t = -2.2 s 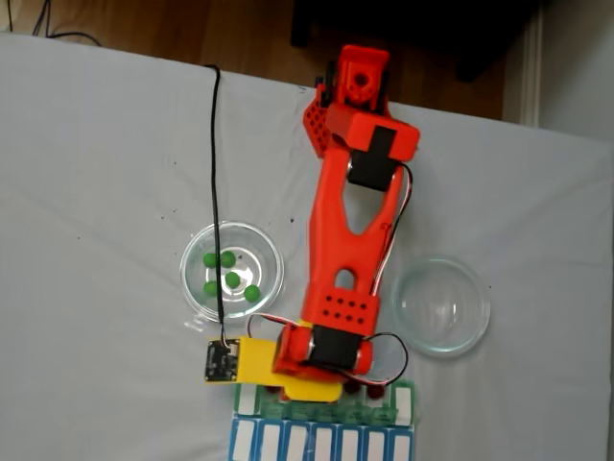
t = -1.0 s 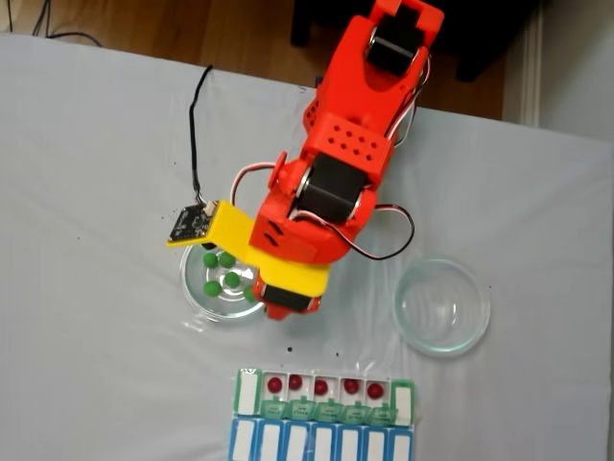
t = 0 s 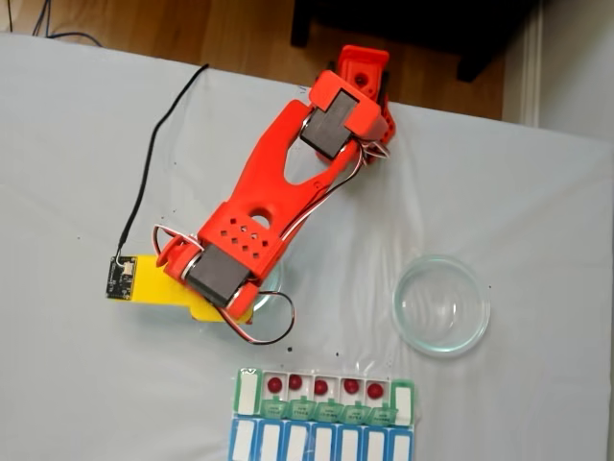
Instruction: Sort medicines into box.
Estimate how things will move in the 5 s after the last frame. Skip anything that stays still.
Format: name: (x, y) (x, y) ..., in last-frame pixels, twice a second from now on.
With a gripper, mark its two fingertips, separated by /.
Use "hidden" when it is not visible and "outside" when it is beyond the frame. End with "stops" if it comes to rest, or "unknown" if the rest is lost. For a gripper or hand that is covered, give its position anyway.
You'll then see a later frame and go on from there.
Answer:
red robot gripper: (229, 301)/(231, 281) (234, 292)/(237, 273) (236, 293)/(241, 274) (238, 300)/(244, 278) (239, 307)/(246, 281) (239, 310)/(246, 281) (238, 308)/(245, 279) (240, 308)/(247, 278) (243, 305)/(249, 278) stops

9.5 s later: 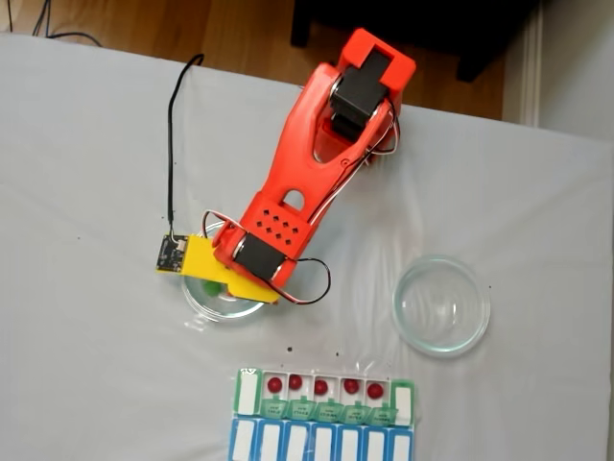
red robot gripper: (250, 301)/(256, 279) (251, 300)/(256, 282) (251, 299)/(256, 283) (252, 299)/(256, 284) (246, 298)/(249, 284) (253, 309)/(256, 294) (292, 336)/(295, 322) (351, 360)/(352, 346) (376, 372)/(376, 357) (381, 378)/(380, 364) (382, 389)/(381, 375)

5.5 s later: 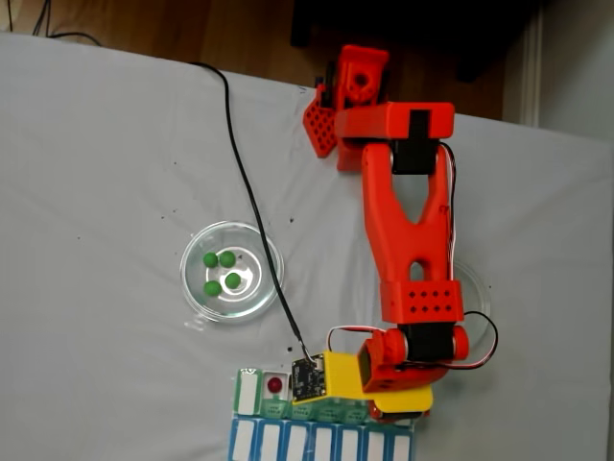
red robot gripper: (379, 405)/(378, 391) (383, 407)/(383, 390) (387, 408)/(388, 390) (387, 406)/(389, 387) (347, 380)/(353, 360) (292, 336)/(299, 317) (259, 314)/(268, 296) (234, 298)/(244, 281) (212, 286)/(225, 269) (205, 289)/(225, 267) (199, 292)/(225, 265)

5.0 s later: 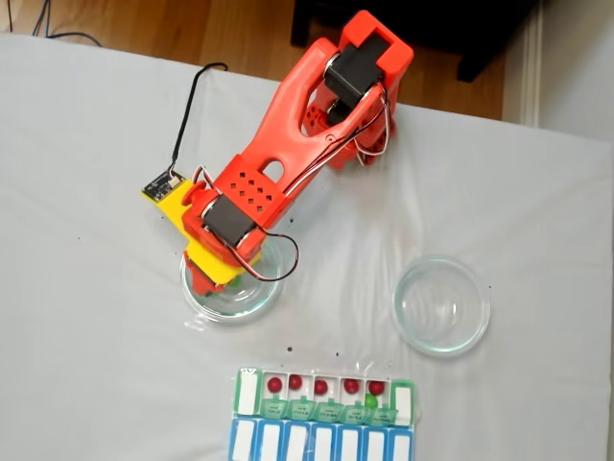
red robot gripper: (199, 292)/(225, 265) (202, 287)/(229, 262) (204, 285)/(233, 262) (206, 289)/(236, 266) (209, 291)/(237, 268) (213, 292)/(239, 269) (214, 291)/(239, 270) (214, 293)/(237, 271) (212, 296)/(234, 276) (215, 291)/(232, 276) (216, 291)/(230, 277)

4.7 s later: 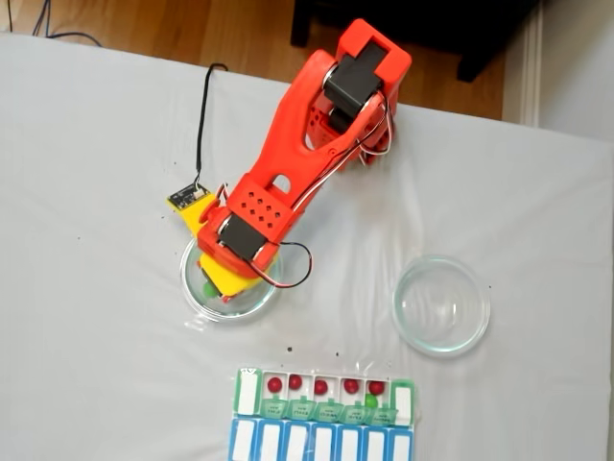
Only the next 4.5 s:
green round pill: (210, 290) (209, 290) (207, 282) (207, 281) (206, 279) hidden hidden hidden (206, 272) (206, 272)
red robot gripper: (217, 289)/(231, 276) (215, 293)/(229, 278) (213, 298)/(233, 278) (213, 295)/(234, 274) (214, 291)/(234, 271) (211, 287)/(231, 268) (210, 285)/(229, 266) (212, 282)/(229, 266) (215, 278)/(229, 266) (217, 277)/(229, 266)

